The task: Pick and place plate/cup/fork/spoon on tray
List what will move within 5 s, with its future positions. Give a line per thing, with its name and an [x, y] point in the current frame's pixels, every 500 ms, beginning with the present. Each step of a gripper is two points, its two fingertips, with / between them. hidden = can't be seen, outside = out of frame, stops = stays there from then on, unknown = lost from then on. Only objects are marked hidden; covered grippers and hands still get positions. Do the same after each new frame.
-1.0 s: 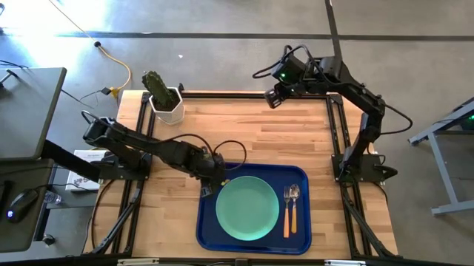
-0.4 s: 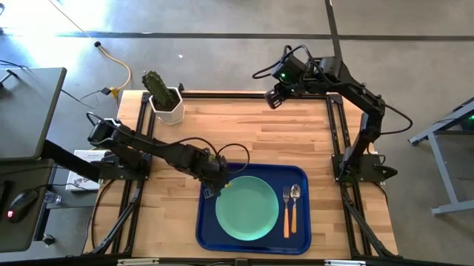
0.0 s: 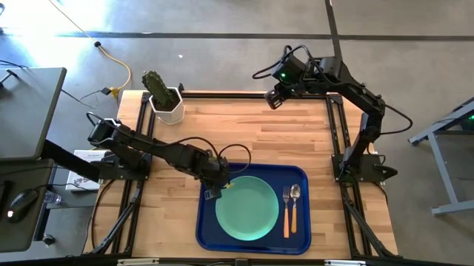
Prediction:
robot's left gripper: [218, 178]/[218, 180] [217, 179]/[218, 184] [219, 177]/[220, 182] [221, 172]/[222, 178] [214, 158]/[214, 164] [179, 129]/[180, 135] [167, 131]/[168, 136] [173, 143]/[173, 148] [180, 155]/[178, 160] [183, 162]/[182, 166] [185, 163]/[183, 168]
robot's right gripper: [278, 90]/[281, 87] [278, 90]/[281, 87] [278, 90]/[281, 87] [278, 90]/[281, 87] [277, 92]/[280, 89] [276, 93]/[280, 90] [266, 94]/[270, 92] [254, 101]/[258, 99] [244, 119]/[248, 116] [244, 122]/[248, 119] [266, 104]/[269, 101]

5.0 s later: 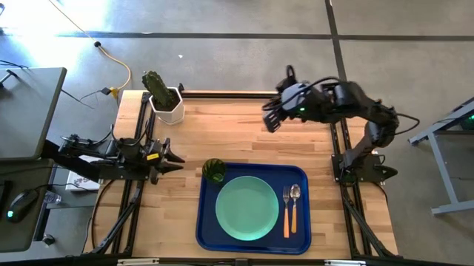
robot's right gripper: [266, 104]/[269, 101] [306, 100]/[309, 97] [310, 123]/[312, 120] [305, 139]/[306, 136] [303, 147]/[303, 144] [296, 151]/[297, 148] stops

